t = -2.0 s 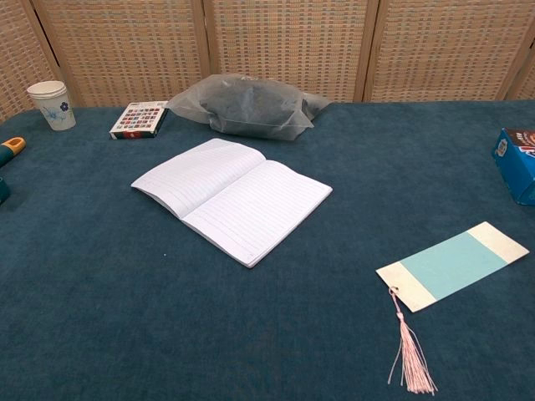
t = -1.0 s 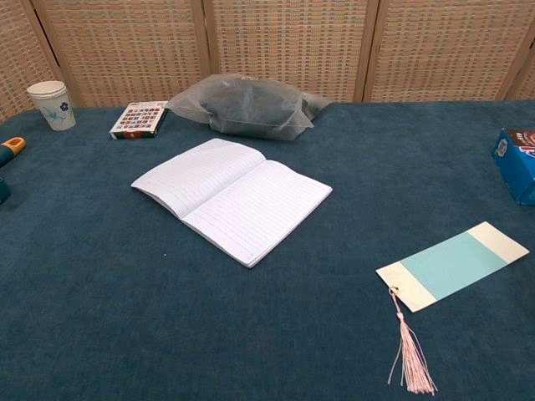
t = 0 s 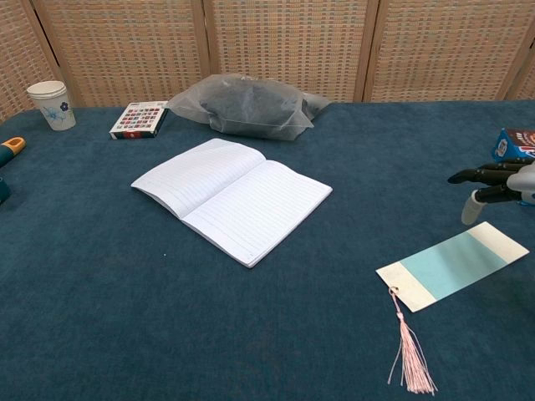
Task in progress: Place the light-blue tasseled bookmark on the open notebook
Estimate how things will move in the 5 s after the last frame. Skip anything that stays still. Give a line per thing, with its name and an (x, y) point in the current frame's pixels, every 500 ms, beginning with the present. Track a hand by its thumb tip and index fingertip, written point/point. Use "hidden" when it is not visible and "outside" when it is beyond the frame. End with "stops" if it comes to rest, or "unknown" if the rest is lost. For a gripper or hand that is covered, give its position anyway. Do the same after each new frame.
light-blue tasseled bookmark: (450, 267) (450, 267) (450, 267) (450, 267) (450, 267) (450, 267) (448, 266) (440, 266) (410, 230) (359, 215) (312, 203)
five-fingered robot hand: (533, 269)/(466, 221) (509, 278)/(446, 229) (495, 284)/(433, 234) (489, 290)/(427, 240) (483, 292)/(419, 242) (475, 292)/(415, 244) (469, 290)/(413, 247) (461, 288)/(411, 249) (431, 250)/(385, 213) (379, 233)/(334, 200) (329, 221)/(290, 191)

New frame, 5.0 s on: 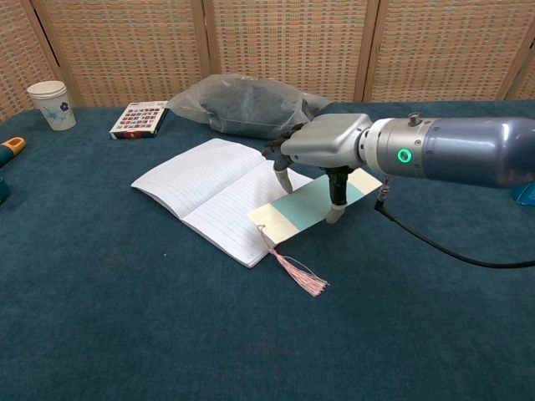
light-blue tasseled bookmark: (312, 203) (282, 199) (262, 191) (253, 191) (247, 192) (247, 194) (242, 193) stops
five-fingered robot hand: (329, 221)/(290, 191) (297, 215)/(259, 187) (276, 206)/(242, 180) (267, 206)/(233, 180) (261, 206)/(227, 182) (261, 209)/(226, 185) (257, 206)/(217, 177) (256, 194)/(198, 155) (255, 171)/(225, 169) (278, 176)/(254, 183) (278, 185)/(256, 192)

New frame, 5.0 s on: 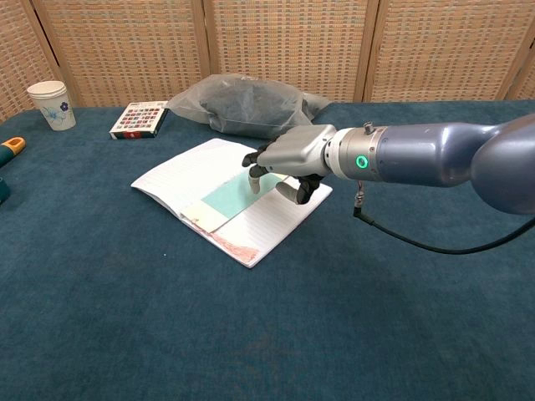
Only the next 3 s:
five-fingered robot hand: (278, 185)/(256, 192) (271, 189)/(248, 194) (266, 194)/(245, 198) (264, 194)/(242, 198) (264, 193)/(240, 195) (283, 169)/(237, 143) (418, 175)/(359, 104)

